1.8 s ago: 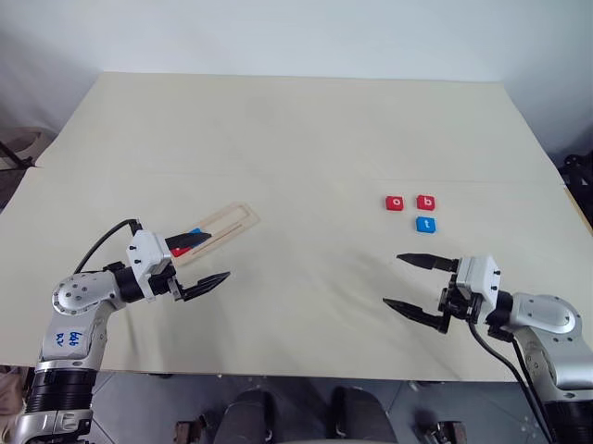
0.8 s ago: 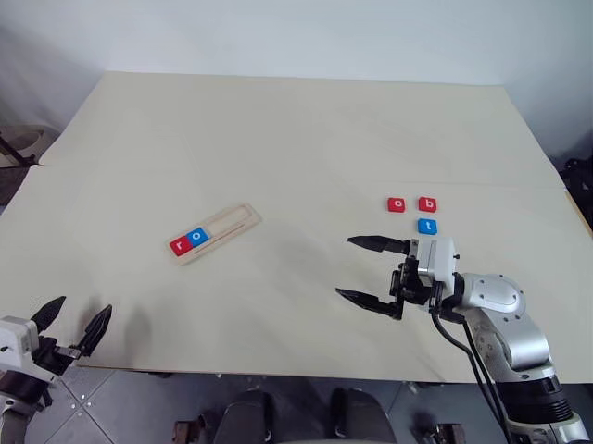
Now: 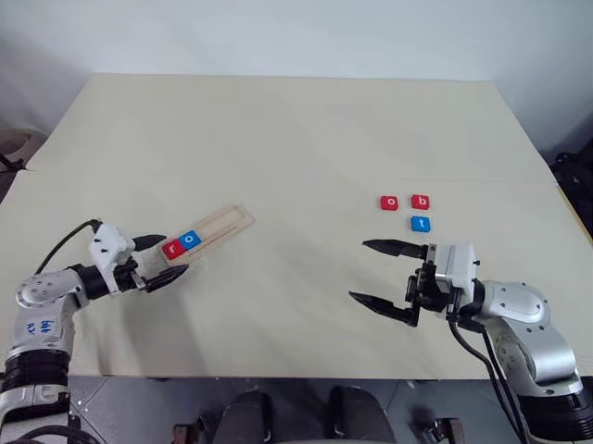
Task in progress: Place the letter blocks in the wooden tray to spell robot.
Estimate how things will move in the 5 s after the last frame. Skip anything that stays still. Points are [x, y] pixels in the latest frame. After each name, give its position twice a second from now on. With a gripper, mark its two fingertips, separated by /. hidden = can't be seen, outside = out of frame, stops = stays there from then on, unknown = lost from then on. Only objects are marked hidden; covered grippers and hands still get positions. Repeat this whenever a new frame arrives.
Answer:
wooden tray: [207, 236] [217, 234] [270, 245] [318, 257] [330, 260] [328, 261] [327, 261] [327, 261] [325, 261] stops
red letter r block: [173, 249] [187, 245] [238, 249] [284, 255] [297, 255] [296, 255] [296, 254] [294, 254] [292, 254] [290, 255] [287, 255]
blue letter o block: [190, 240] [207, 235] [261, 243] [308, 254] [320, 256] [319, 256] [319, 256] [317, 256] [315, 256] stops
red letter b block: [420, 202] [425, 204] [429, 204] [432, 206] [434, 206] [430, 205] [429, 204] [428, 204] [426, 203] [423, 202] [421, 201]
red letter o block: [389, 203] [394, 204] [397, 205] [401, 205] [402, 205] [399, 205] [397, 204] [397, 204] [395, 203] [392, 202] [389, 201]
blue letter t block: [421, 224] [425, 226] [429, 227] [432, 227] [433, 228] [430, 227] [429, 227] [428, 226] [426, 225] [423, 224] [420, 222]
left gripper: [167, 237]/[189, 265] [179, 236]/[198, 264] [233, 239]/[243, 270] [283, 241]/[284, 275] [295, 239]/[294, 274] [259, 227]/[265, 265] [232, 226]/[246, 265] [243, 233]/[258, 273] [246, 234]/[262, 275] [250, 232]/[266, 273] [254, 230]/[271, 271]
right gripper: [362, 242]/[348, 292] [364, 241]/[348, 290] [396, 257]/[376, 302] [433, 278]/[408, 320] [446, 283]/[417, 322] [481, 280]/[441, 310] [484, 253]/[441, 274] [448, 212]/[417, 228] [433, 201]/[409, 220] [430, 198]/[410, 212] [429, 196]/[413, 201]

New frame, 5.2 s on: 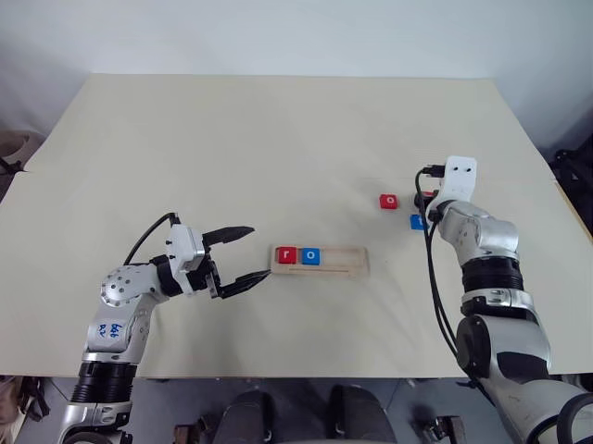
red letter b block: [423, 199] [429, 196] [412, 232] [398, 261] [400, 261] [400, 261] [374, 253] [334, 254] stops
left gripper: [255, 229]/[271, 271] [255, 231]/[272, 272] [258, 233]/[273, 274] [258, 237]/[271, 277] [266, 242]/[275, 286] stops
right gripper: [430, 194]/[414, 198] [438, 189]/[419, 195] [435, 214]/[408, 229] [439, 240]/[407, 263] [398, 240]/[393, 275] [390, 247]/[389, 273] [366, 244]/[365, 263] [324, 246]/[323, 265] [324, 239]/[322, 267] [334, 245]/[332, 264] [343, 252]/[342, 260]

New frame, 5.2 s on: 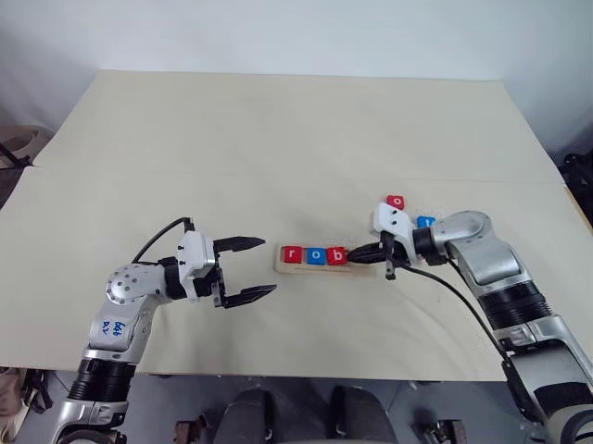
blue letter o block: [316, 256] [313, 256] [310, 255] [307, 255] stops
red letter b block: [336, 255] [332, 256] [328, 256] [325, 256] stops
left gripper: [266, 241]/[277, 286] [265, 240]/[277, 285] [265, 240]/[277, 284] [266, 239]/[278, 284] [265, 240]/[278, 285] [263, 238]/[277, 281] [261, 233]/[275, 275] [263, 231]/[277, 272] [266, 230]/[281, 272] stops
right gripper: [347, 254]/[347, 259] [337, 256]/[337, 260] [330, 255]/[330, 259] [333, 253]/[333, 258] [341, 254]/[341, 258] [391, 255]/[380, 267] [464, 256]/[435, 280] [451, 221]/[419, 241] [431, 204]/[400, 218] [416, 197]/[387, 210] [400, 196]/[376, 205]

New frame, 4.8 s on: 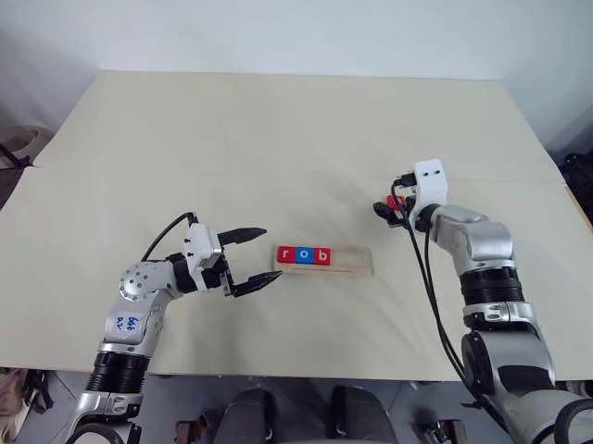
red letter o block: [395, 203] [396, 203] [401, 251] [404, 265] [402, 266] [399, 263] [373, 247] [342, 254] stops
left gripper: [267, 230]/[283, 271] [269, 228]/[285, 268] [271, 230]/[285, 272] [271, 230]/[285, 272] [269, 236]/[283, 278] [276, 242]/[286, 287] [275, 239]/[285, 285] [272, 239]/[284, 283] stops
right gripper: [400, 194]/[373, 205] [400, 198]/[380, 203] [407, 245]/[390, 249] [413, 242]/[381, 261] [415, 242]/[402, 275] [398, 248]/[399, 281] [373, 237]/[372, 259] [342, 244]/[341, 264] [339, 237]/[339, 273] [374, 239]/[371, 270] [358, 250]/[358, 254]

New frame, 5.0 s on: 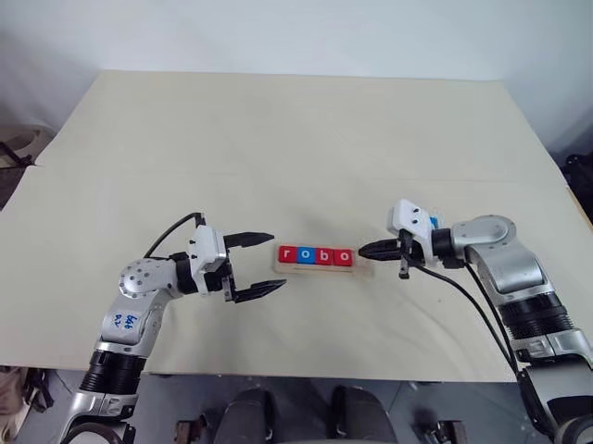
blue letter t block: [429, 224] [429, 224] [430, 225] [428, 225] [430, 226] [429, 225] [426, 226] [399, 255] [396, 258] [399, 259] [382, 256]
left gripper: [275, 237]/[287, 280] [274, 236]/[286, 280] [272, 236]/[284, 279] [274, 232]/[286, 274] [275, 230]/[286, 273] [273, 231]/[286, 274] [272, 232]/[285, 275] [275, 232]/[288, 275] [276, 232]/[288, 275] [274, 228]/[288, 270] [269, 227]/[284, 269]
right gripper: [358, 250]/[358, 254] [376, 251]/[374, 260] [406, 251]/[401, 265] [485, 274]/[449, 294] [467, 225]/[430, 235] [442, 219]/[413, 225] [432, 226]/[418, 230] [412, 252]/[394, 261] [424, 243]/[400, 265] [397, 246]/[394, 277] [385, 247]/[383, 265]

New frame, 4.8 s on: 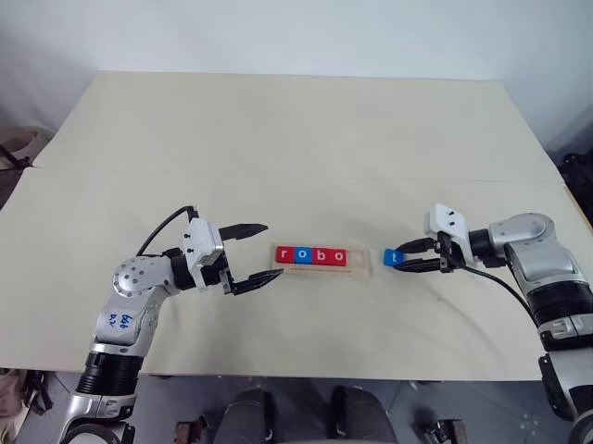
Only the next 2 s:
blue letter t block: [393, 258] [362, 254] [358, 257] stops
right gripper: [396, 249]/[393, 266] [365, 244]/[364, 264] [360, 239]/[359, 270] [362, 258]/[361, 273] [360, 268]/[360, 272]

